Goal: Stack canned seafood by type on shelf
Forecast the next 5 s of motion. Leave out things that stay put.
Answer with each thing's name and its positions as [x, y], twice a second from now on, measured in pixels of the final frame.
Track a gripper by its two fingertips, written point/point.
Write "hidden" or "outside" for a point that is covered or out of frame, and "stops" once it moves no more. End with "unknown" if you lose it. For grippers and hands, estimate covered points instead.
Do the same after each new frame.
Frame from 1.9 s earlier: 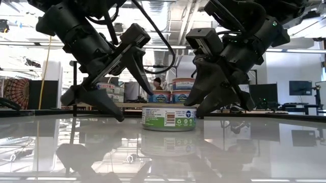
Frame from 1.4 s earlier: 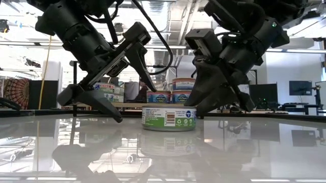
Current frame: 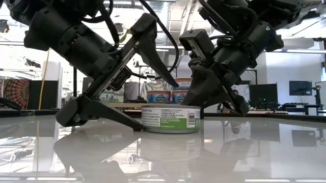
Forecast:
green tuna can: [171, 119] [171, 117] [171, 115] [172, 113] [173, 112] [174, 113] [183, 115] [182, 114] [186, 118] stops
robot's left gripper: [143, 130]/[174, 89] [130, 141]/[166, 102] [131, 140]/[168, 101] [124, 149]/[162, 112] [142, 146]/[178, 109] [152, 137]/[183, 100] [158, 131]/[182, 102] stops
robot's right gripper: [189, 119]/[191, 122] [193, 123]/[196, 126] [194, 124]/[197, 127] [196, 126]/[199, 128] [196, 126]/[200, 129] [192, 117]/[195, 119] [198, 110]/[201, 113] [195, 87]/[197, 90] [237, 98]/[240, 101] [216, 100]/[220, 104] [203, 112]/[212, 122]

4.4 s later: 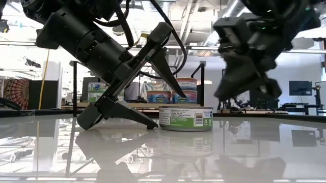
green tuna can: [186, 118] [185, 118] [187, 112] [187, 106] [180, 104] [179, 106] [179, 105] [170, 101] [151, 90] [121, 76] [112, 71]
robot's left gripper: [158, 129]/[181, 102] [158, 130]/[181, 103] [157, 133]/[181, 105] [162, 130]/[187, 99] [171, 122]/[193, 93] [176, 116]/[186, 102] [176, 115]/[185, 103] [175, 113]/[184, 101] [151, 94]/[159, 83] [120, 79]/[127, 70] [114, 74]/[120, 64]
robot's right gripper: [221, 98]/[224, 101] [205, 109]/[214, 119] [203, 115]/[204, 117] [199, 113]/[201, 114] [191, 105]/[191, 107] [191, 107]/[192, 108] [192, 102]/[195, 108] [224, 91]/[229, 100] [240, 88]/[244, 93] stops

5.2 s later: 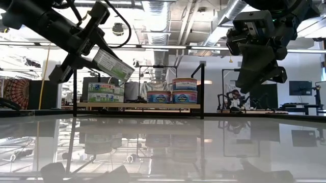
green tuna can: [114, 66] [116, 65] [126, 72] [128, 79] [130, 85] [130, 89] [130, 90] [129, 92] [130, 95] [131, 99] [131, 99]
robot's left gripper: [115, 71]/[121, 62] [117, 70]/[122, 61] [127, 77]/[131, 69] [130, 79]/[133, 72] [135, 88]/[137, 81] [129, 93]/[131, 87] [127, 95]/[130, 88] [130, 96]/[133, 86] [131, 99]/[135, 90] [132, 99]/[137, 90] [135, 99]/[141, 88]
robot's right gripper: [239, 87]/[243, 92] [236, 85]/[240, 90] [243, 91]/[246, 95] [244, 96]/[248, 100] [244, 97]/[247, 100] [243, 98]/[246, 101] stops

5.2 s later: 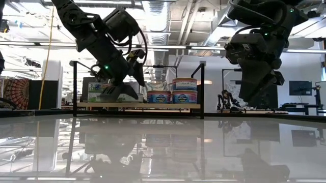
robot's left gripper: [138, 96]/[143, 86] [141, 92]/[146, 81] [142, 92]/[146, 81] [151, 84]/[157, 71] [158, 67]/[167, 53] [152, 59]/[160, 45] [151, 60]/[159, 47] [151, 60]/[159, 47] [150, 62]/[159, 47] [146, 66]/[156, 52] [140, 53]/[147, 38]
robot's right gripper: [241, 98]/[245, 101] [241, 98]/[245, 101] [241, 98]/[245, 101] [250, 102]/[253, 105] [272, 98]/[274, 100] [265, 96]/[269, 97] [264, 95]/[268, 97] [261, 94]/[264, 96] [261, 94]/[264, 96] [261, 94]/[264, 96] [278, 85]/[281, 87]

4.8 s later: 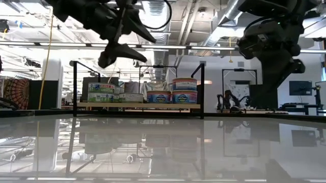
robot's left gripper: [147, 59]/[155, 43] [132, 46]/[138, 31] [129, 49]/[135, 35] [130, 49]/[135, 34] [129, 49]/[136, 34] [130, 51]/[137, 36] [156, 82]/[168, 65] [186, 93]/[201, 77] [170, 104]/[187, 91] [163, 109]/[181, 98] [163, 110]/[182, 98]
robot's right gripper: [264, 91]/[268, 94] [313, 75]/[314, 76] outside outside [191, 79]/[192, 80] [265, 67]/[266, 68] [242, 80]/[245, 82] [235, 89]/[244, 99] [226, 100]/[236, 110] [216, 105]/[226, 115] [214, 104]/[224, 114]

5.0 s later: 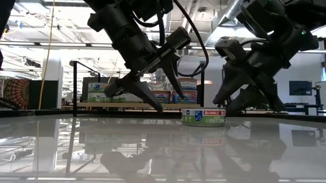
green Bumble Bee tuna can: [204, 117] [203, 117] [203, 117] [203, 117] [203, 117] [196, 117] [194, 114] [198, 110] [202, 109] [201, 107] [199, 106]
robot's left gripper: [163, 110]/[182, 98] [162, 110]/[182, 97] [160, 112]/[184, 96] [161, 116]/[184, 102] [167, 120]/[189, 106] [167, 120]/[189, 106] [166, 122]/[188, 106] [176, 124]/[200, 105] [187, 130]/[210, 109] [180, 123]/[198, 108] [191, 114]/[201, 105]
robot's right gripper: [214, 104]/[224, 114] [213, 103]/[223, 113] [214, 103]/[224, 114] [213, 105]/[223, 115] [215, 109]/[224, 118] [208, 113]/[214, 120] [211, 116]/[213, 118] [213, 118]/[214, 120] [219, 120]/[220, 122] [217, 119]/[219, 120] [220, 119]/[221, 120]

